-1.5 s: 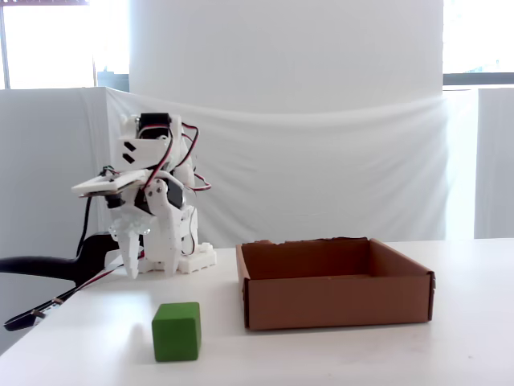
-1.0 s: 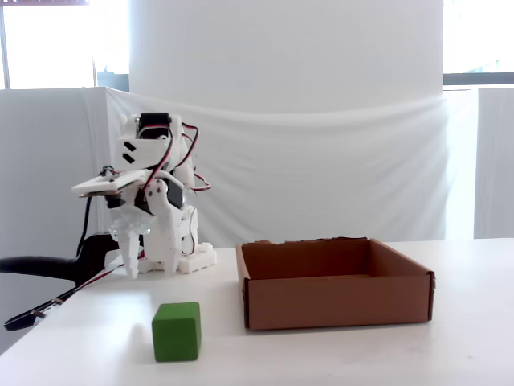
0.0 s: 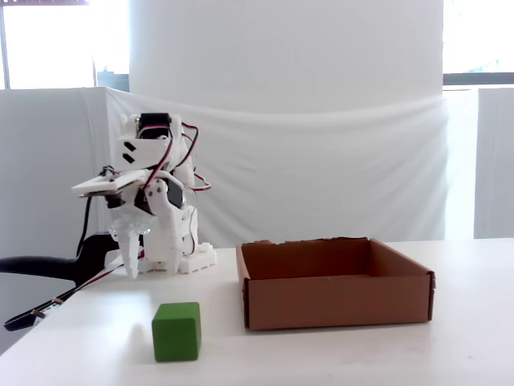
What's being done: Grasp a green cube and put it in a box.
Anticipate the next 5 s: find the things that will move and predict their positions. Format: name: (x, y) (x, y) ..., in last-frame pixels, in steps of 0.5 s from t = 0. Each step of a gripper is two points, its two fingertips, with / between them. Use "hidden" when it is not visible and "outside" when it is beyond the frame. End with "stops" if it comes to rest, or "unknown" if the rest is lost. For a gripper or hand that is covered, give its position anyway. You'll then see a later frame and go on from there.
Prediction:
green cube: (177, 332) (177, 332) (177, 332) (177, 332) (177, 332) (176, 332) (175, 332) (174, 332) (173, 326) (172, 309) (205, 284)
white gripper: (133, 278)/(172, 275) (128, 270)/(180, 266) (122, 262)/(187, 256) (118, 264)/(195, 258) (123, 301)/(203, 297) (141, 315)/(221, 309) (145, 327)/(212, 322) (149, 339)/(203, 336) (150, 338)/(199, 336) (148, 319)/(199, 321) (183, 294)/(230, 295)

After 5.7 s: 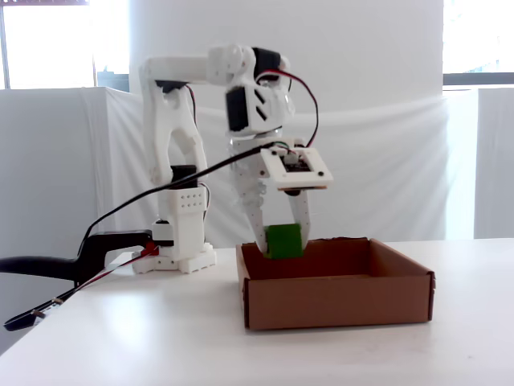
green cube: (284, 241) (283, 269) (283, 274) stops
white gripper: (264, 253)/(304, 248) (268, 280)/(302, 276) (255, 257)/(298, 250) (226, 231)/(277, 223) (141, 247)/(189, 244) (139, 276)/(177, 275) (136, 278)/(172, 278) (135, 280)/(170, 279) (137, 280)/(172, 279) (137, 279)/(175, 277) (138, 279)/(175, 275)

